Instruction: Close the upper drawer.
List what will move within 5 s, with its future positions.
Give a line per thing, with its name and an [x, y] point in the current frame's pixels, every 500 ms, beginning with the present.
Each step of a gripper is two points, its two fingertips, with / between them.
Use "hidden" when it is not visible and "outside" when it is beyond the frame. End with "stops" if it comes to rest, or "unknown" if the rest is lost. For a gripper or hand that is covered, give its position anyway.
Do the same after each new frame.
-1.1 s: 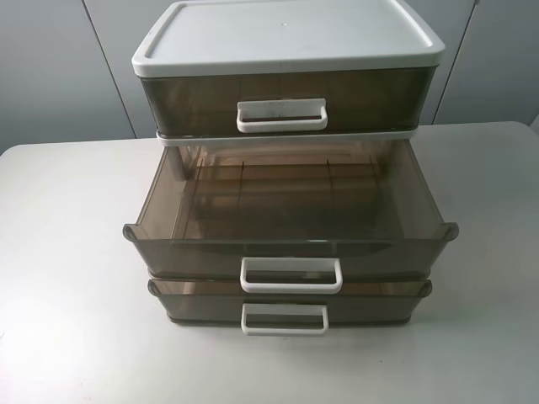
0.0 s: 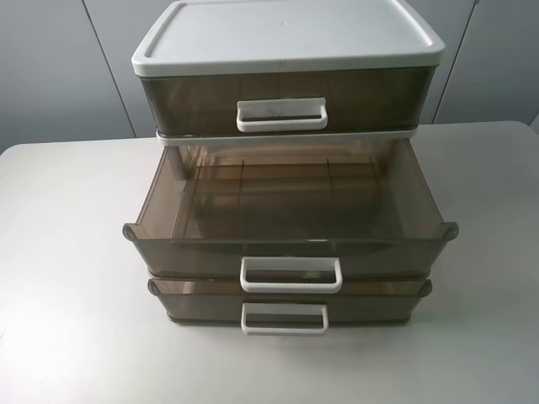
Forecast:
translucent brown drawer with white handle: [291, 215] [291, 215] [291, 215] [290, 214] [290, 208] [289, 178] [288, 159] [287, 154] stops
black robot gripper: outside outside outside [264, 402]/[286, 402] [281, 402]/[302, 402] [289, 338]/[309, 343] [282, 285]/[301, 290] [275, 264]/[292, 272] [443, 122]/[454, 136] outside outside

